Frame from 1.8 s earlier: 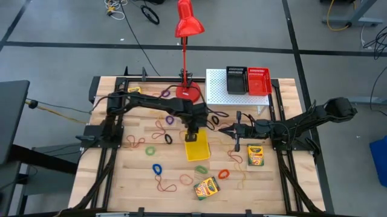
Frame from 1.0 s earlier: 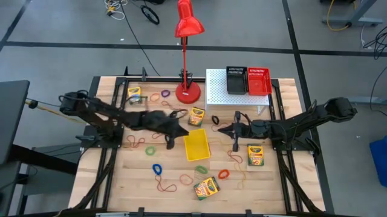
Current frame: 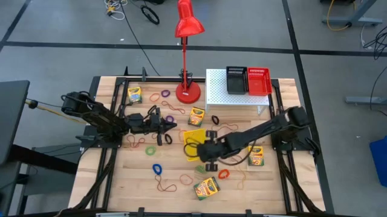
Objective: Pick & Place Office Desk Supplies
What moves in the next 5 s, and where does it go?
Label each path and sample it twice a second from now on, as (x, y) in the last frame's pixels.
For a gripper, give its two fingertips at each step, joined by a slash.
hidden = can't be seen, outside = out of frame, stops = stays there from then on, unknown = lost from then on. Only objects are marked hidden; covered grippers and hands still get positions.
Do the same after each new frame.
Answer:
yellow basket: (196, 145) (198, 133) (200, 121) (204, 101) (210, 81) (215, 80) stops
robot's right gripper: (203, 155)/(203, 149) (200, 159)/(200, 155) (201, 151)/(201, 150) (204, 110)/(204, 109) (213, 91)/(213, 90) (216, 93)/(216, 92) (217, 91)/(217, 91) (218, 92)/(218, 90) (217, 91)/(217, 86) (212, 115)/(212, 114) (206, 127)/(206, 127)

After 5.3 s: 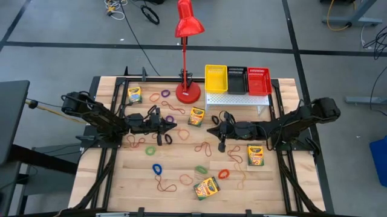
red rubber band: (203, 148) (203, 148) (203, 148) (203, 148) (203, 148) (203, 148) (203, 148) (203, 149) (201, 150) (202, 147) (208, 125)
robot's right gripper: (207, 131)/(207, 130) (209, 132)/(209, 132) (208, 135)/(208, 135) (211, 145)/(212, 143) (214, 147)/(217, 142) (214, 147)/(216, 146) (210, 148)/(214, 143) (206, 144)/(208, 142) (204, 147)/(205, 147) (202, 146)/(202, 146) (212, 119)/(213, 119)

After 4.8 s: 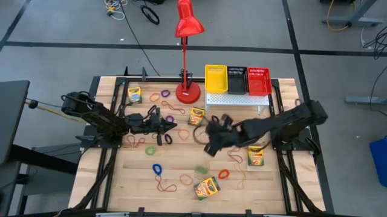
red rubber band: (206, 136) (212, 109) (211, 139) (213, 143) stops
robot's right gripper: (207, 132)/(207, 131) (218, 105)/(219, 105) (211, 134)/(211, 134) (216, 140)/(219, 135) (218, 139)/(222, 135) (217, 136)/(219, 135) (216, 134)/(216, 134) (224, 114)/(225, 114) (243, 82)/(243, 82) (257, 63)/(257, 63) (244, 61)/(245, 61)

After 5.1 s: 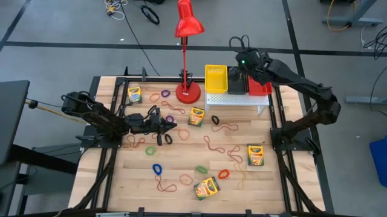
yellow rubber band: (235, 75) (234, 81) stops
red hair tie: (224, 174) (224, 174) (224, 174) (224, 174) (224, 174) (224, 174) hidden hidden (247, 98) hidden hidden
robot's right gripper: (242, 62)/(242, 62) (240, 72)/(244, 70) (234, 83)/(235, 82) (217, 120)/(217, 120) (224, 137)/(224, 137) (226, 166)/(226, 162) (223, 173)/(222, 168) (223, 165)/(223, 164) (245, 110)/(245, 109) (268, 72)/(268, 72) (264, 74)/(266, 73)

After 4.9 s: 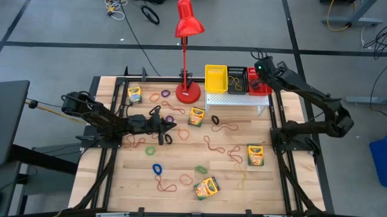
red rubber band: (159, 130) (159, 130) (159, 130) (159, 130) (159, 130) (159, 130) (159, 130) (159, 130) (159, 130) (161, 132) (175, 138)
robot's left gripper: (177, 124)/(177, 125) (177, 124)/(177, 125) (178, 125)/(178, 126) (175, 128)/(175, 129) (161, 129)/(162, 131) (157, 115)/(160, 119) (158, 120)/(160, 124) (157, 124)/(157, 124) (158, 124)/(158, 124) (159, 122)/(159, 122) (177, 130)/(177, 130)
robot's right gripper: (264, 74)/(265, 73) (261, 72)/(265, 70) (240, 102)/(240, 102) (230, 136)/(230, 136) (231, 140)/(231, 140) stops

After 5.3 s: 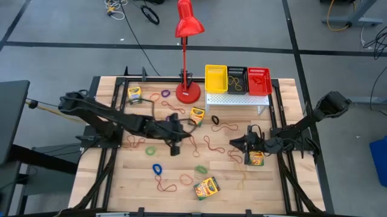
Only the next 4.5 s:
red rubber band: (194, 146) (206, 148) (209, 149) (206, 145) (204, 142) (204, 142) (205, 142) (205, 143) (207, 142) (213, 136)
robot's left gripper: (191, 135)/(191, 135) (208, 144)/(208, 144) (212, 145)/(212, 145) (207, 143)/(207, 143) (204, 135)/(204, 135) (204, 136)/(204, 136) (204, 135)/(204, 135) (204, 135)/(204, 135) (201, 132)/(201, 137) (186, 128)/(185, 136)
robot's right gripper: (229, 143)/(229, 141) (229, 148)/(229, 141) (224, 148)/(226, 138) (216, 150)/(218, 140) (209, 148)/(212, 137) (207, 147)/(210, 136) (204, 150)/(206, 139) (200, 144)/(202, 139) (203, 145)/(203, 145) (209, 136)/(209, 136)

